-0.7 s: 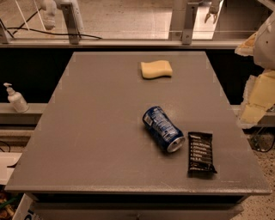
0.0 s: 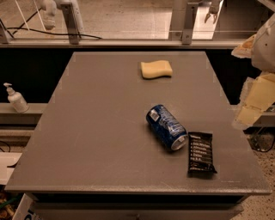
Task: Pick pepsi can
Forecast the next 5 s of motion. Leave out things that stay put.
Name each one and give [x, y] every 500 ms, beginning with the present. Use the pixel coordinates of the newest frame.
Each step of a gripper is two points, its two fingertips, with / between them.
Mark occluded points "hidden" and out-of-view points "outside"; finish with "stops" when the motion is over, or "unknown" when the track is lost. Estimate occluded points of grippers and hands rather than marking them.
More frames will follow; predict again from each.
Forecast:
blue pepsi can: [167, 127] [168, 127] [170, 126] [171, 126] [171, 126] [171, 126] [170, 125] [168, 122] [165, 117] [158, 109] [150, 96]
robot gripper: [237, 126]/[232, 53] [216, 135]/[219, 67] [195, 144]/[206, 80] [179, 150]/[196, 91] [174, 151]/[191, 96] [168, 151]/[186, 101] [167, 149]/[184, 109] [168, 145]/[183, 115] [170, 137]/[180, 115] [164, 130]/[174, 104] [160, 117]/[168, 88]

